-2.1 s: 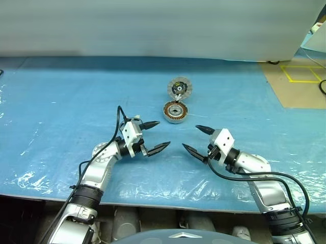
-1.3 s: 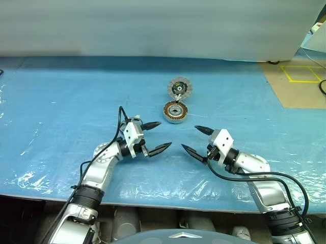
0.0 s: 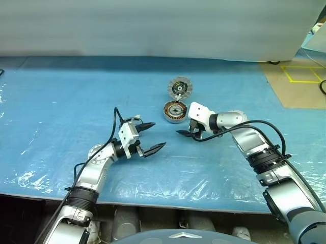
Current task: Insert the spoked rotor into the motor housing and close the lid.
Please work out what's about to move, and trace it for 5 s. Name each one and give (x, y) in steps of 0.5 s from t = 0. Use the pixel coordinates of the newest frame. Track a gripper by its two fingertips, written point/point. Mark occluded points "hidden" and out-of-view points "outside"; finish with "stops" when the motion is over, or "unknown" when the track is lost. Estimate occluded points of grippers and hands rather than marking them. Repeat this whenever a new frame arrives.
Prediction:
motor housing with copper coils: (175, 112) (176, 112) (180, 117) (182, 124) (184, 131) (182, 141) stops
round gray motor lid: (180, 88) (183, 88) (194, 96) (196, 103) (199, 110) (195, 118) stops
left gripper: (156, 123)/(166, 142) (155, 124)/(166, 143) (156, 124)/(166, 143) (156, 124)/(166, 143) (156, 124)/(167, 144) (156, 124)/(166, 144) (157, 125)/(167, 145) (159, 125)/(168, 146) (161, 126)/(169, 147) stops
right gripper: (184, 114)/(176, 131) (182, 115)/(178, 123) (184, 121)/(179, 128) (186, 129)/(182, 136) (188, 137)/(184, 144) (186, 145)/(182, 152) (179, 131)/(180, 146) (195, 130)/(193, 141) (212, 132)/(206, 140) (226, 134)/(216, 138) (224, 134)/(215, 138)

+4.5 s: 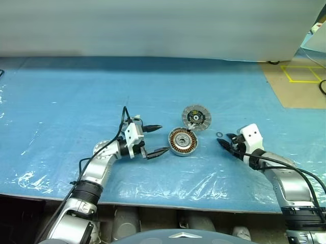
small metal washer: (220, 135) (220, 135) (220, 135) (217, 136) (214, 138) (208, 144) (192, 139) (184, 139) stops
right gripper: (226, 134)/(216, 138) (224, 134)/(215, 138) (223, 133)/(213, 137) (220, 135)/(212, 139) (217, 136)/(211, 140) (211, 141)/(206, 146) (194, 137)/(190, 142) (186, 136)/(182, 141) (185, 138)/(181, 142) stops

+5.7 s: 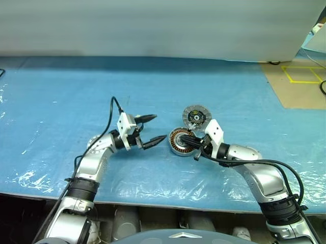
spoked rotor: (131, 126) (131, 126) (132, 126) (134, 126) (134, 126) (134, 126) (133, 127) (134, 128) (154, 121) (174, 123) (190, 131)
left gripper: (157, 115)/(167, 135) (139, 100)/(145, 117) (135, 111)/(135, 128) (130, 113)/(132, 127) (130, 114)/(133, 126) (134, 119)/(135, 126) (134, 121)/(137, 128) (135, 122)/(137, 129) (155, 116)/(157, 123) (174, 118)/(176, 125) (186, 126)/(186, 132)
right gripper: (182, 135)/(180, 138) (182, 138)/(180, 140) (180, 136)/(178, 138) (184, 138)/(182, 140) (183, 141)/(180, 143) (183, 142)/(181, 145) (183, 142)/(180, 144) (182, 141)/(180, 143) (202, 141)/(201, 143) (211, 142)/(209, 144) (211, 143)/(210, 145)

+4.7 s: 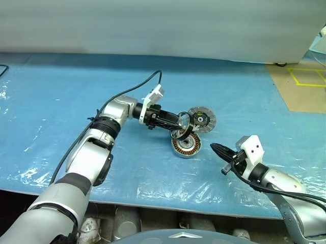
spoked rotor: (182, 126) (196, 135) (194, 137) stops
left gripper: (181, 120)/(183, 128) (190, 130)/(187, 135) (187, 131)/(185, 137) (178, 126)/(178, 133) (169, 119)/(171, 128) (161, 123)/(163, 131) stops
right gripper: (211, 143)/(210, 145) (211, 143)/(210, 145) (212, 142)/(210, 144) (205, 135)/(198, 142) (198, 129)/(188, 139) (197, 126)/(188, 136) (195, 130)/(187, 141) (194, 131)/(188, 139) (194, 132)/(191, 134) stops

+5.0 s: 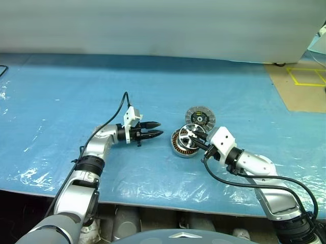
round gray motor lid: (201, 119) (201, 119) (201, 119) (200, 120) (199, 121) (199, 121) (198, 121) (198, 121) (198, 121) (197, 121) (192, 126)
spoked rotor: (193, 137) (186, 138) (185, 140) (184, 142) (183, 143) stops
left gripper: (161, 124)/(164, 132) (160, 123)/(163, 131) (160, 124)/(162, 132) (160, 131)/(162, 140) (161, 138)/(162, 148) (164, 138)/(165, 148) (171, 130)/(172, 139) (181, 132)/(181, 141) (184, 135)/(184, 144) (175, 134)/(176, 143) (164, 135)/(165, 144)
right gripper: (193, 131)/(189, 136) (187, 132)/(183, 138) (186, 135)/(183, 140) (186, 136)/(182, 141) (185, 138)/(181, 142) (188, 136)/(178, 147) (194, 135)/(184, 144) (206, 138)/(205, 140) (209, 133)/(208, 135) (210, 124)/(208, 128) (201, 116)/(197, 123)

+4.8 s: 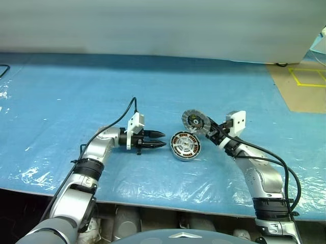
motor housing with copper coils: (185, 146) (181, 146) (176, 147) (174, 147) (174, 147) (174, 146) (177, 144) (178, 143) stops
round gray motor lid: (196, 122) (186, 131) (176, 140) (170, 143) (171, 144) (172, 143) (177, 142) (179, 141) stops
spoked rotor: (186, 144) (181, 145) (176, 145) (174, 145) hidden hidden hidden hidden hidden hidden hidden
left gripper: (166, 135)/(167, 144) (161, 136)/(162, 144) (157, 136)/(158, 144) (150, 134)/(151, 142) (148, 134)/(150, 142) (149, 134)/(151, 142) (151, 133)/(153, 141) (152, 133)/(154, 141) (154, 134)/(156, 142) (156, 137)/(158, 146) (158, 138)/(159, 147)
right gripper: (204, 115)/(201, 121) (197, 118)/(191, 125) (190, 122)/(182, 129) (185, 119)/(176, 126) (173, 127)/(160, 143) (172, 130)/(162, 145) (178, 130)/(170, 145) (179, 130)/(170, 145) stops

